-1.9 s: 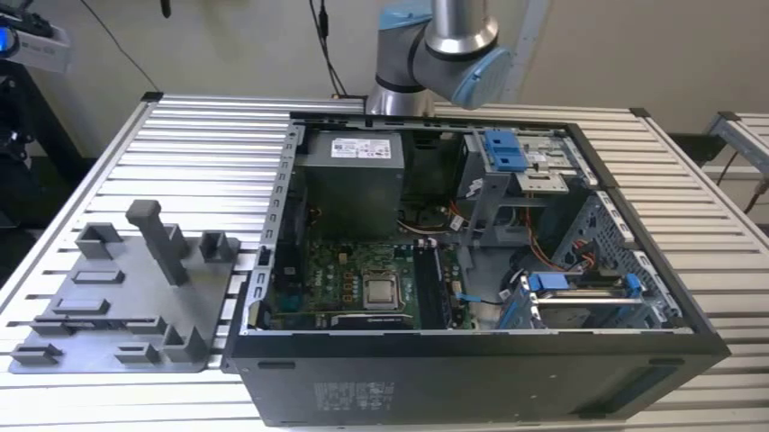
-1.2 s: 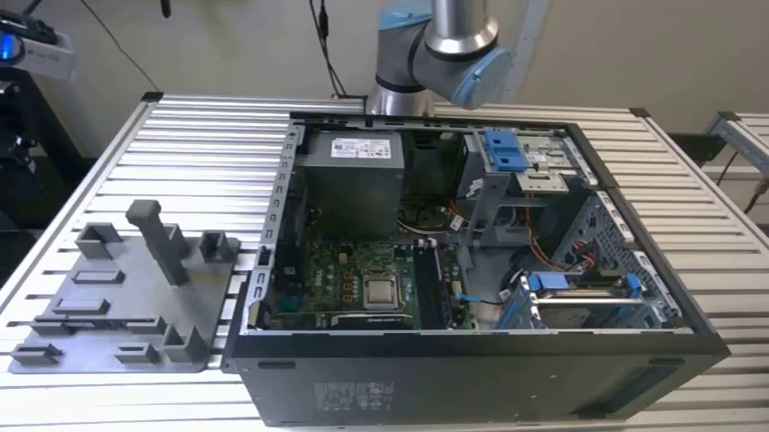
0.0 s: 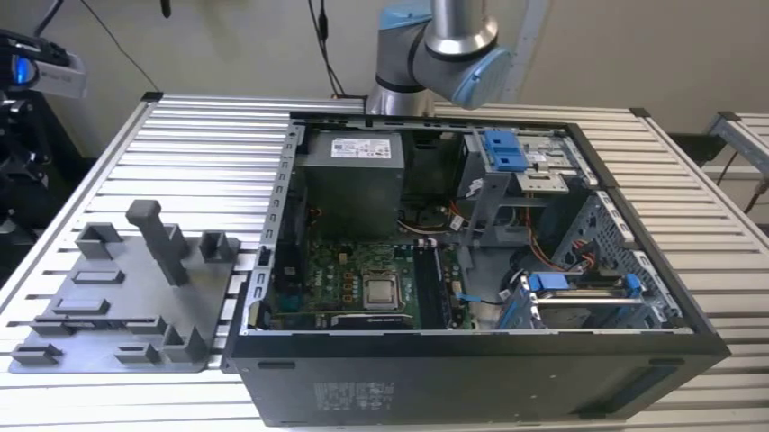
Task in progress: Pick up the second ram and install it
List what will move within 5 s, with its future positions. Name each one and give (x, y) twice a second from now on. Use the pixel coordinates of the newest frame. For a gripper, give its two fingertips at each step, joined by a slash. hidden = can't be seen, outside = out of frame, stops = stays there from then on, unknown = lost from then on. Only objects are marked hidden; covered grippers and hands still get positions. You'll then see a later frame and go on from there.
gripper: (42, 217)/(23, 247) (47, 223)/(27, 253) (48, 226)/(28, 256) (50, 229)/(30, 259) (54, 233)/(34, 263) (58, 238)/(39, 268) (63, 244)/(44, 274) (67, 249)/(49, 279) (70, 253)/(52, 282) (73, 256)/(55, 286) (76, 260)/(59, 289)

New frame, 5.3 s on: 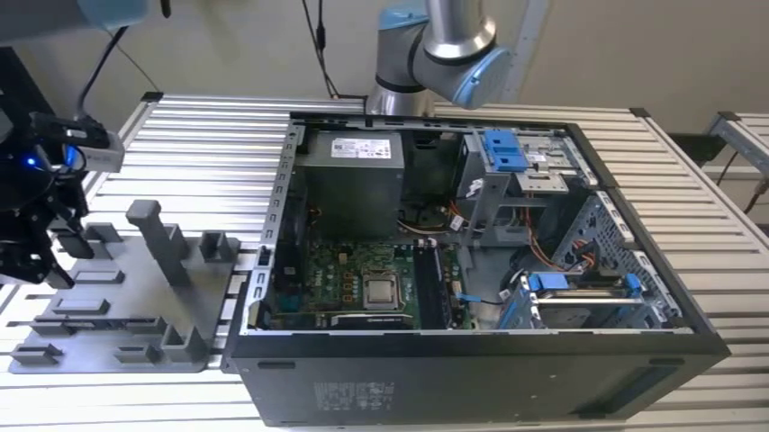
gripper: (78, 262)/(61, 292) (81, 268)/(65, 297) (82, 273)/(66, 303) (83, 278)/(68, 307) (84, 283)/(70, 313) (85, 287)/(71, 317) (87, 291)/(72, 321) (88, 295)/(73, 325) (88, 301)/(73, 331) (91, 307)/(76, 337) (92, 309)/(78, 339)

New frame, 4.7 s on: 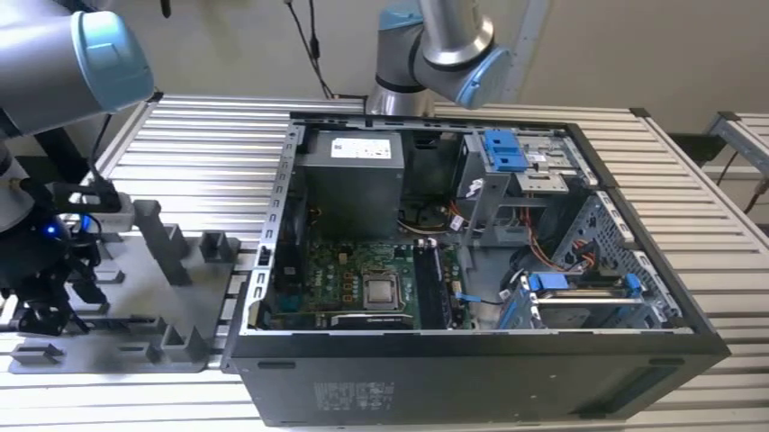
gripper: (92, 308)/(78, 338) (93, 310)/(78, 340) (94, 312)/(80, 342) (94, 312)/(80, 342) (94, 312)/(80, 342) (92, 317)/(82, 338) (91, 321)/(84, 334) stops

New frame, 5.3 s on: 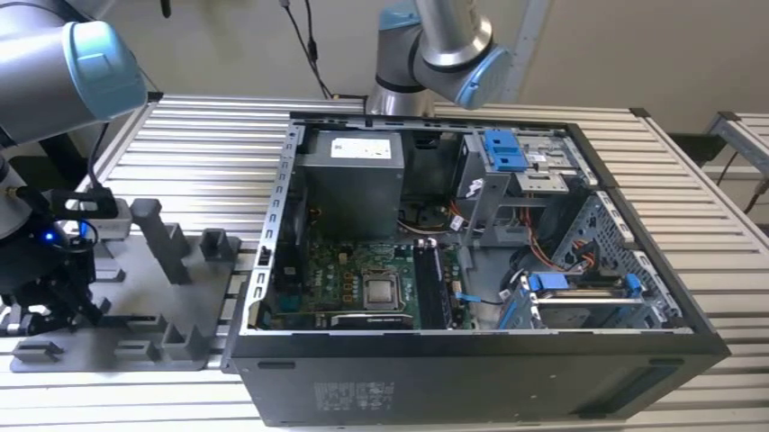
RAM stick: (96, 322) (94, 319) (92, 317) (89, 315) (88, 313) (85, 310) (84, 307) (82, 304) (79, 300) (77, 297) (74, 292)
gripper: (88, 326)/(87, 329) (87, 324)/(85, 327) (83, 321)/(82, 324) (81, 318)/(79, 321) (79, 317)/(78, 320) (77, 314)/(75, 317) (76, 311)/(74, 314) (74, 307)/(72, 310) (72, 303)/(70, 306) (69, 299)/(68, 302) (66, 294)/(65, 297)

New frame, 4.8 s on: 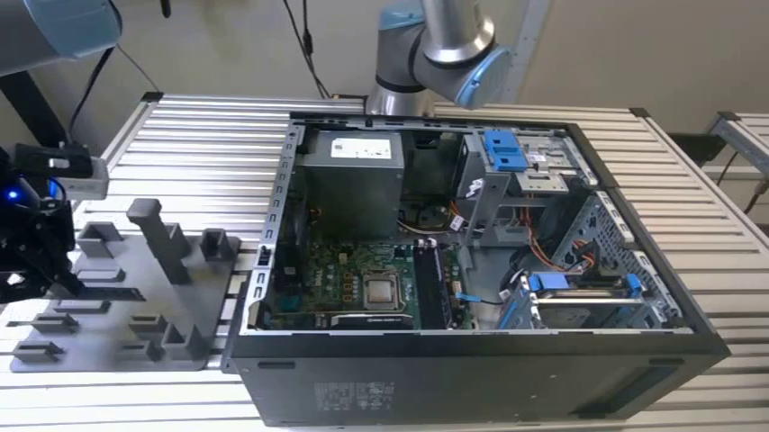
RAM stick: (76, 294) (73, 289) (70, 284) (68, 281) (66, 278) (64, 276) (62, 274) (60, 270) (57, 266) (53, 262) (49, 256)
gripper: (67, 296)/(66, 299) (65, 292)/(63, 295) (62, 287)/(60, 290) (59, 283)/(57, 286) (57, 280)/(55, 283) (55, 278)/(53, 281) (54, 276)/(52, 279) (50, 272)/(48, 275) (47, 268)/(45, 271) (43, 263)/(41, 266) (39, 258)/(37, 261)

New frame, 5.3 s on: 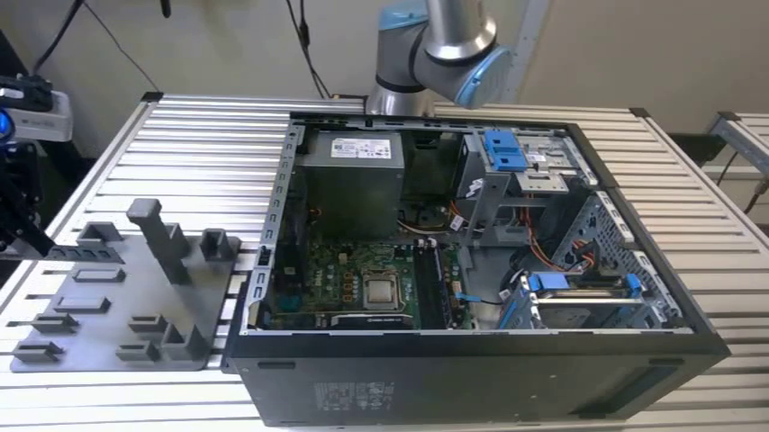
RAM stick: (47, 253) (42, 247) (37, 240) (31, 232) (24, 224) (16, 214) (10, 205) (5, 196) (3, 191) (2, 186) (0, 182)
gripper: (36, 255)/(34, 258) (30, 249)/(28, 252) (24, 242)/(22, 245) (16, 234)/(14, 237) (8, 225)/(6, 228) outside outside outside outside outside outside

